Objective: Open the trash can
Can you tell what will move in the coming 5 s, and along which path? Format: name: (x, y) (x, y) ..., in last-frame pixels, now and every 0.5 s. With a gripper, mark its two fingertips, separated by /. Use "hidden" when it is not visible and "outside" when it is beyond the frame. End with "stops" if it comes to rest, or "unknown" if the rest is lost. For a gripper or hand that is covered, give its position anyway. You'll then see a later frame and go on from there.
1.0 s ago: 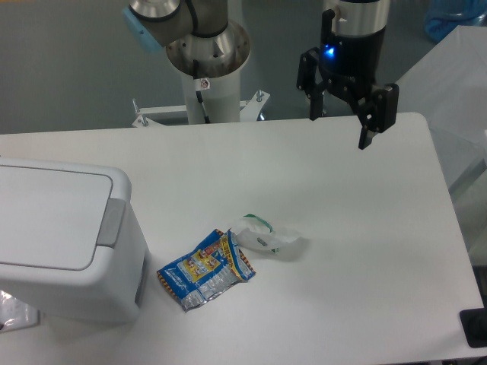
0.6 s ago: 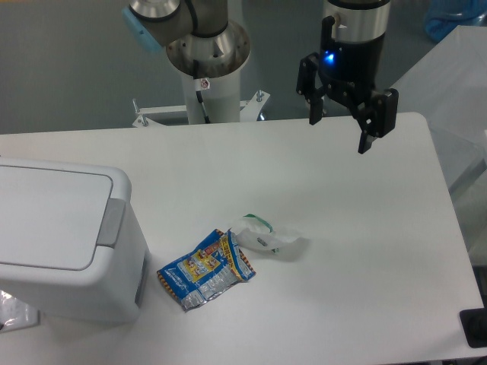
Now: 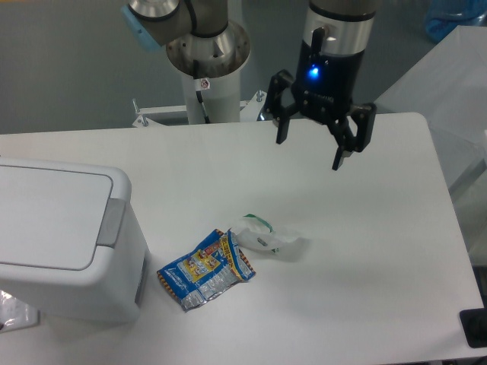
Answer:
white trash can lid: (49, 217) (49, 217) (49, 217) (49, 217) (49, 217) (49, 217) (49, 217) (49, 217) (49, 217) (38, 202) (8, 155)
gripper: (333, 167)/(280, 144) (276, 195)/(219, 178) (221, 213)/(159, 205) (199, 219)/(137, 210) (183, 232)/(121, 227) (176, 237)/(115, 234) (175, 237)/(115, 235) stops

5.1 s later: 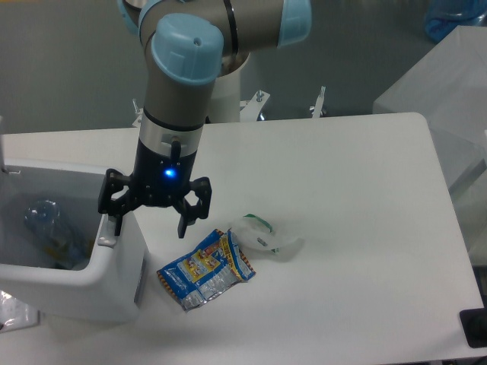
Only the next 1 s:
gripper: (177, 239)/(117, 237) (184, 241)/(117, 238) (256, 228)/(189, 230)

